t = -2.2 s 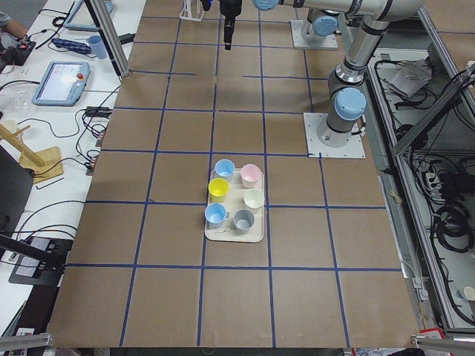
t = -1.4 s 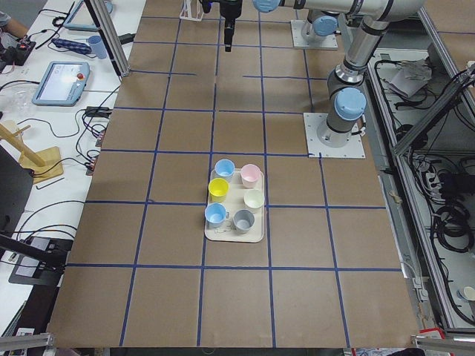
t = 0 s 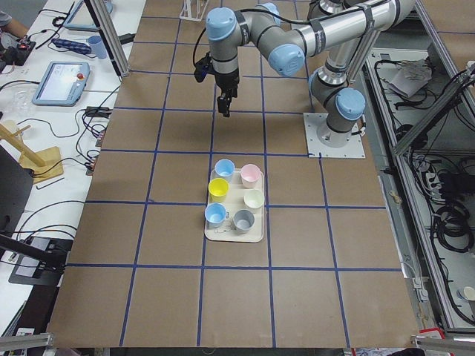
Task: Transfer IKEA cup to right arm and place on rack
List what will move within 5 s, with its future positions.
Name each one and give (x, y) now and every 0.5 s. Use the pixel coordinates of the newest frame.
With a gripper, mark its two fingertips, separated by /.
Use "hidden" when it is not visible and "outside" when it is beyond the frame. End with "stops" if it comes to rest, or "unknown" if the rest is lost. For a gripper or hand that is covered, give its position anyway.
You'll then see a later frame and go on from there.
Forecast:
grey cup: (243, 221) (243, 221) (243, 221) (243, 221) (243, 221) (243, 221) (243, 221) (245, 214) (240, 175) (232, 128) (225, 85)
robot's left gripper: (227, 116)/(234, 98) (228, 158)/(235, 138) (229, 202)/(237, 181) (235, 233)/(244, 211) (237, 243)/(246, 222) (239, 243)/(245, 227) (241, 235)/(242, 234) (241, 227)/(242, 226) (238, 190)/(238, 189) (229, 133)/(229, 133) (221, 86)/(221, 85)
robot's right gripper: outside outside outside outside outside outside outside outside outside outside outside/(229, 1)

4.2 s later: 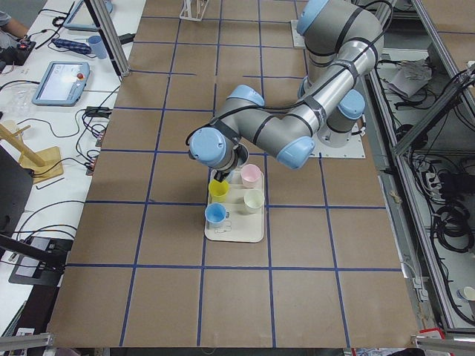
grey cup: (237, 155) (230, 112) (222, 69) (216, 31) (215, 13) hidden hidden hidden hidden hidden hidden
robot's left gripper: (234, 167)/(234, 166) (225, 114)/(225, 113) (219, 69)/(219, 68) (219, 40)/(219, 39) (216, 20)/(216, 19) (214, 9)/(214, 8) (217, 4)/(217, 3) (221, 2)/(221, 1) (222, 2)/(222, 1) (223, 2)/(223, 1) (224, 4)/outside
robot's right gripper: outside outside outside/(229, 2) outside/(230, 3) outside/(229, 7) outside/(230, 8) outside/(228, 6) outside/(225, 6) outside/(225, 4) stops

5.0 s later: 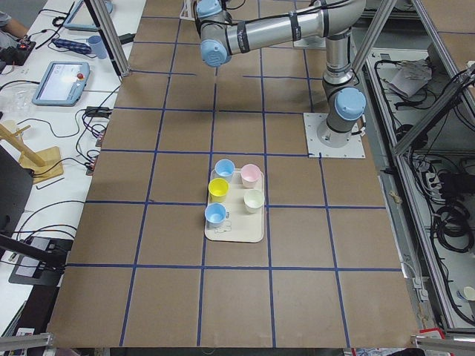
robot's left gripper: (224, 5)/outside (223, 13)/outside (221, 18)/outside (222, 13)/outside (237, 28)/(238, 3) (241, 38)/(245, 13) (240, 33)/(246, 11) (233, 38)/(237, 19) (226, 44)/(228, 29) (227, 51)/(228, 36) (221, 50)/(221, 35)
robot's right gripper: outside/(224, 1) outside outside outside outside outside outside outside outside outside outside

